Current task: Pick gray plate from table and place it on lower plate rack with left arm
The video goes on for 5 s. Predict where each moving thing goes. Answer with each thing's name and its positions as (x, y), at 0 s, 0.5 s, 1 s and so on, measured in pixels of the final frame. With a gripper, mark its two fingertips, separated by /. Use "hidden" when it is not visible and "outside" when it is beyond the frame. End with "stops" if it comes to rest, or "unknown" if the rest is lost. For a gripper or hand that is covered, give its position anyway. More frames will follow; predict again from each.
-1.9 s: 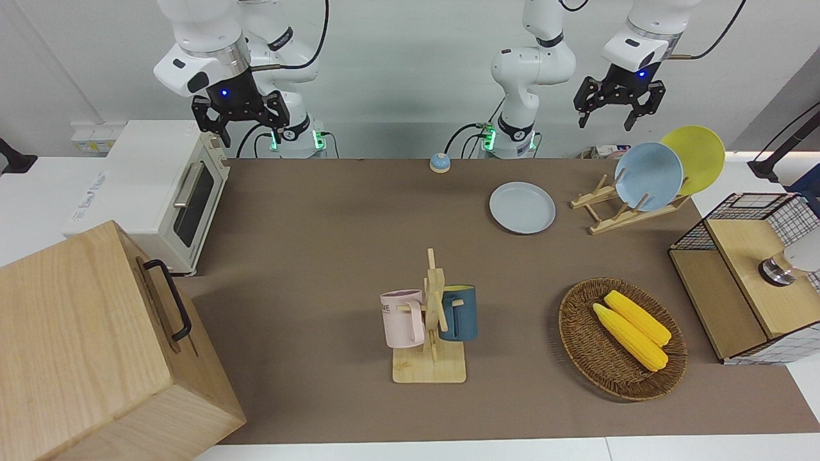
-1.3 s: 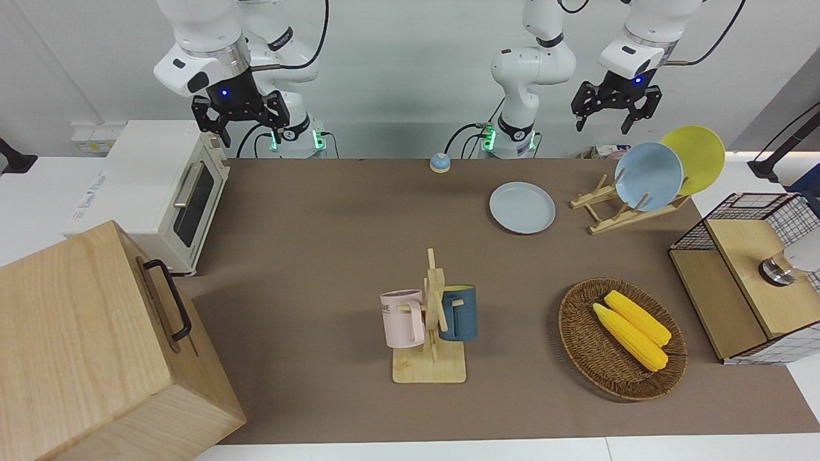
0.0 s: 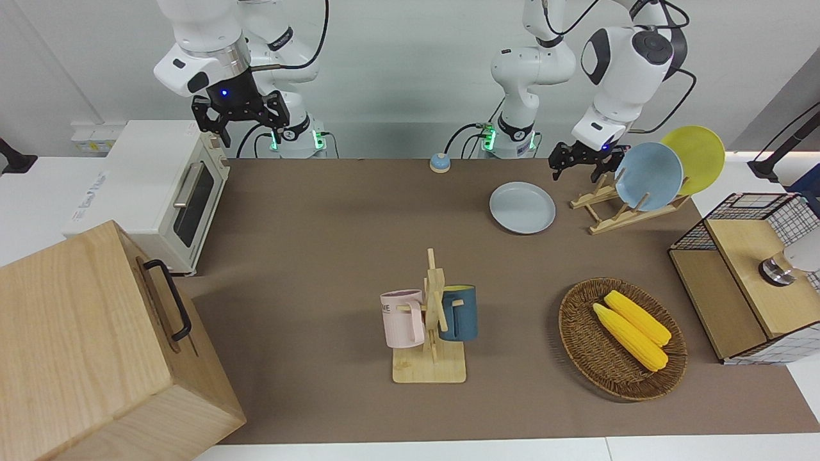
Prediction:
robot's left gripper: (557, 178)/(592, 180) (551, 187)/(585, 189) (545, 195)/(578, 196) (540, 201)/(572, 202) (537, 207)/(568, 208) (533, 216)/(564, 217) (531, 220)/(560, 221) (537, 223)/(553, 224) (543, 224)/(545, 224) (542, 218)/(542, 218) (548, 206)/(548, 206)

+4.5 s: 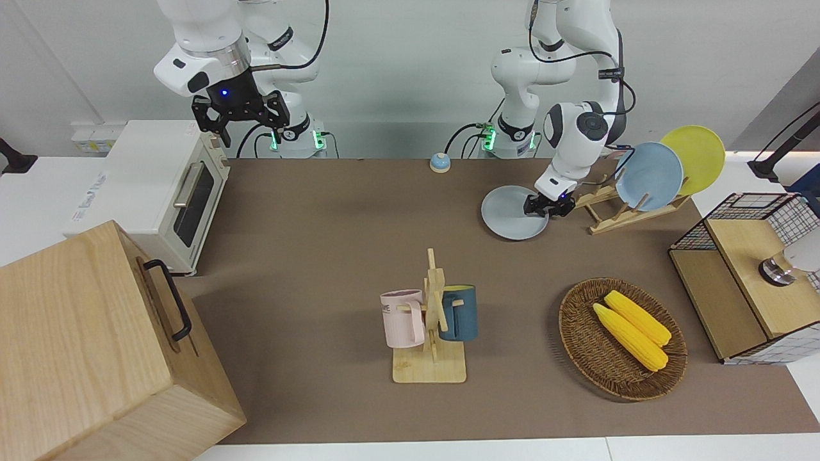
gray plate: (515, 213) (518, 200) (524, 186) (537, 167) (555, 146) (566, 137) (582, 137) (597, 136) (605, 143) (612, 149) (620, 152)
robot's left gripper: (542, 219)/(542, 219) (548, 207)/(548, 207) (554, 194)/(554, 194) (567, 174)/(567, 174) (587, 153)/(587, 153) (596, 144)/(596, 144) (620, 139)/(620, 139) (639, 129)/(639, 129) (645, 125)/(645, 125) (650, 121)/(650, 121) (656, 121)/(656, 121)

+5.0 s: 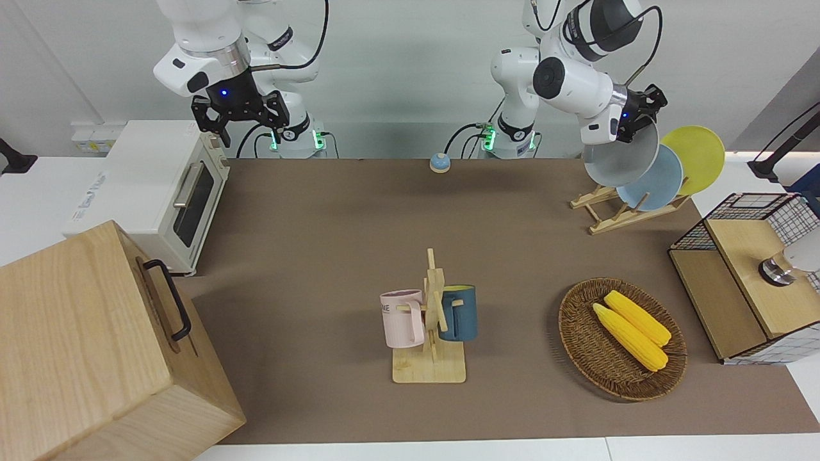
gray plate: (620, 152) (620, 161) (620, 170) (620, 174) (620, 177) (619, 182) (617, 187) (614, 192) stops
robot's left gripper: (656, 121)/(656, 121) (655, 128)/(655, 128) (651, 137)/(651, 137) (650, 142)/(650, 142) (650, 144)/(650, 144) (650, 148)/(650, 148) (646, 154)/(646, 154) (640, 162)/(640, 162) (638, 166)/(641, 159) (630, 176)/(644, 149) (631, 179)/(650, 149)

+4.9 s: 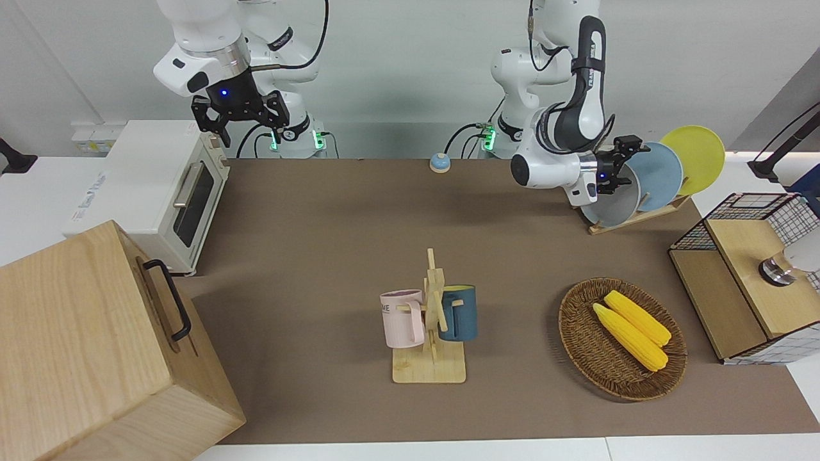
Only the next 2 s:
robot's left gripper: (631, 179)/(648, 149) (628, 178)/(652, 147) (609, 175)/(638, 144) (580, 167)/(615, 142) (556, 152)/(595, 136)

